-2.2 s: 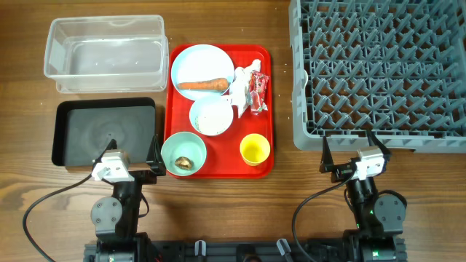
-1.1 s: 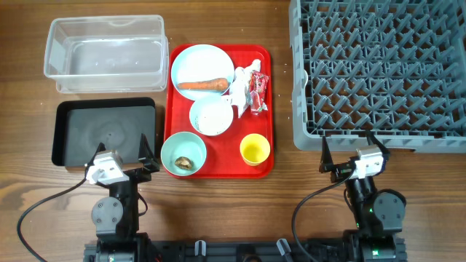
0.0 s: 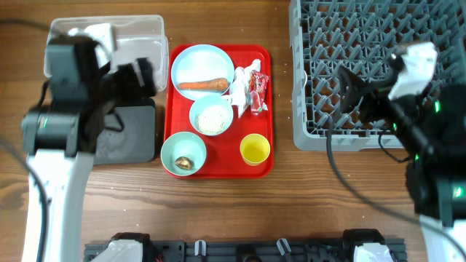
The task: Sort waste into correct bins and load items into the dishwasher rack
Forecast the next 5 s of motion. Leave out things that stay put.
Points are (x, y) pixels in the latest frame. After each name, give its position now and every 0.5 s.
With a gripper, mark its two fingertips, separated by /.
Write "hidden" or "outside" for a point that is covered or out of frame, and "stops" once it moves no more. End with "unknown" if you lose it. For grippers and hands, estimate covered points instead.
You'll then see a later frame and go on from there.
green bowl: (183, 154) (183, 154) (183, 154) (184, 141) (156, 125) (108, 113) (68, 104) (108, 112) (171, 127) (193, 146) (199, 151)
brown food scrap: (183, 163) (183, 163) (183, 163) (181, 149) hidden hidden hidden (71, 139) (76, 129) stops
light blue bowl: (211, 115) (211, 115) (211, 115) (211, 115) (211, 115) (211, 115) (211, 115) (211, 115) (214, 114) (221, 112) (221, 112)
white rice: (212, 120) hidden (212, 120) (212, 120) (212, 120) (212, 120) (212, 120) (212, 120) (214, 120) (222, 118) (221, 118)
robot's left gripper: (107, 73)/(151, 68) (180, 123)/(214, 124) (198, 156)/(216, 156) (206, 149)/(206, 149) (149, 105)/(149, 105) (93, 110)/(93, 110) (64, 98)/(64, 98) (94, 92)/(94, 92) (197, 130)/(197, 130) (206, 155)/(218, 159) (217, 90)/(243, 106)
robot's right gripper: (340, 68)/(388, 59) (319, 76)/(355, 78) (317, 79)/(354, 81) (320, 78)/(353, 81) (323, 74)/(356, 77) (322, 74)/(357, 76) (321, 77)/(355, 80) stops

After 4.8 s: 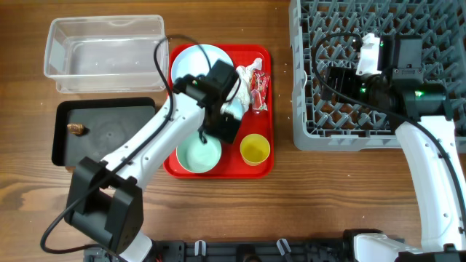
light blue bowl: (221, 112) (220, 113) (218, 114) (214, 110) (198, 99) (129, 108) (99, 116) (91, 111) (90, 109) (191, 97) (195, 114)
white rice: (222, 118) (220, 119) (218, 119) (215, 116) (198, 105) (127, 116) (99, 142) stops
robot's left gripper: (198, 122)/(230, 134) (226, 109)/(241, 120) (231, 117)/(237, 122) (234, 123)/(234, 123) (221, 101)/(221, 101) (139, 101)/(139, 101) (91, 113)/(91, 113) (80, 101)/(80, 101) (80, 100)/(80, 100) (199, 93)/(199, 93) (211, 111)/(215, 112)

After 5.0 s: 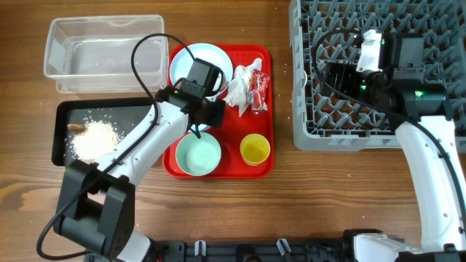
light blue bowl: (195, 114) (189, 114) (186, 114) stops
yellow cup: (255, 149) (255, 149) (255, 149) (256, 150) (242, 92) (225, 58) (230, 56) (232, 53) (285, 52) (336, 91) (351, 116)
robot's left gripper: (211, 111)/(215, 112) (207, 121)/(213, 122) (215, 107)/(231, 112) (244, 142)/(254, 149) (241, 93)/(241, 93) (208, 50)/(208, 50) (220, 54)/(220, 54) (221, 53)/(220, 55) (211, 67)/(223, 67) (215, 75)/(232, 79) (213, 74)/(231, 79)
robot's right gripper: (319, 75)/(356, 78) (319, 75)/(356, 78) (319, 75)/(356, 78) (319, 75)/(356, 78) (309, 70)/(343, 71) (262, 57)/(270, 35) (241, 67)/(243, 46) (246, 61)/(247, 47) (293, 55)/(305, 55) (350, 87)/(374, 92) (344, 106)/(368, 110)

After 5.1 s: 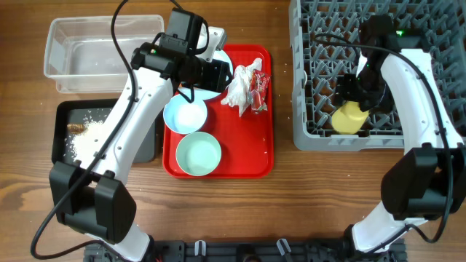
green bowl: (198, 154) (198, 154) (198, 154) (198, 154) (258, 96) (328, 28) hidden hidden hidden (320, 17) (318, 17)
robot's left gripper: (213, 74)/(231, 79) (197, 84)/(218, 89) (199, 144)/(217, 148) (123, 102)/(149, 88) (120, 100)/(149, 84) (116, 100)/(147, 84) stops
robot's right gripper: (339, 106)/(371, 111) (317, 79)/(355, 83) (289, 65)/(325, 66) (208, 144)/(227, 138) (232, 146)/(233, 145) (376, 20)/(377, 20) outside outside outside (315, 6)/outside outside

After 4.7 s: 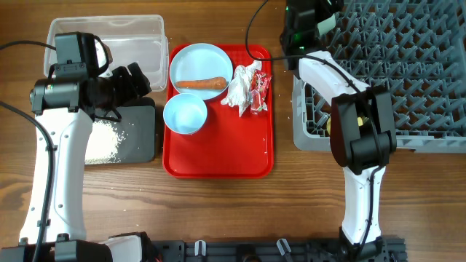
light blue bowl: (185, 114) (185, 114) (183, 116) (189, 117) hidden (348, 47) (341, 47) (324, 61) hidden (319, 65) (319, 65)
robot's left gripper: (115, 99)/(147, 82) (115, 99)/(147, 82) (115, 100)/(148, 82) (114, 102)/(148, 84) (114, 102)/(148, 84) (114, 98)/(147, 80) (113, 97)/(147, 79) (113, 96)/(147, 78) (113, 95)/(147, 77) (116, 93)/(151, 78) (187, 77)/(213, 89)
robot's right gripper: outside (256, 40)/(290, 27) (193, 117)/(210, 118) (207, 120)/(207, 120) (323, 48)/(323, 48) (359, 47)/(360, 46) (350, 47)/(350, 47) (312, 62)/(343, 47) (261, 48)/(298, 32) (212, 57)/(243, 45) (273, 49)/(308, 44)

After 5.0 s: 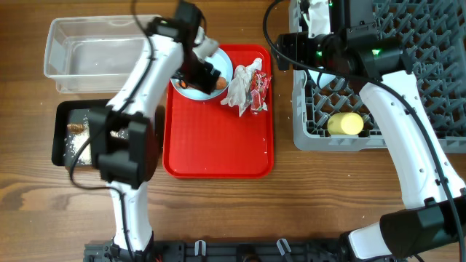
carrot: (202, 84) (202, 84) (204, 83) (168, 98) (132, 113) (103, 126) (106, 130) (108, 133) stops
robot's left gripper: (187, 77)/(213, 89) (196, 73)/(213, 87) (198, 82)/(208, 90) (201, 78)/(204, 79) (138, 90)/(141, 90) (105, 134)/(108, 132) (113, 145)/(120, 136) (84, 115)/(100, 102) (75, 90)/(96, 76) (86, 87)/(109, 74) (86, 87)/(109, 74)
robot's right gripper: (273, 49)/(308, 44) (274, 53)/(308, 49) (274, 56)/(308, 52) (274, 56)/(308, 52) (278, 54)/(313, 48) (277, 53)/(313, 47) (278, 54)/(313, 49) (237, 49)/(265, 40) (212, 68)/(231, 70) (222, 72)/(235, 75) (223, 81)/(224, 81)

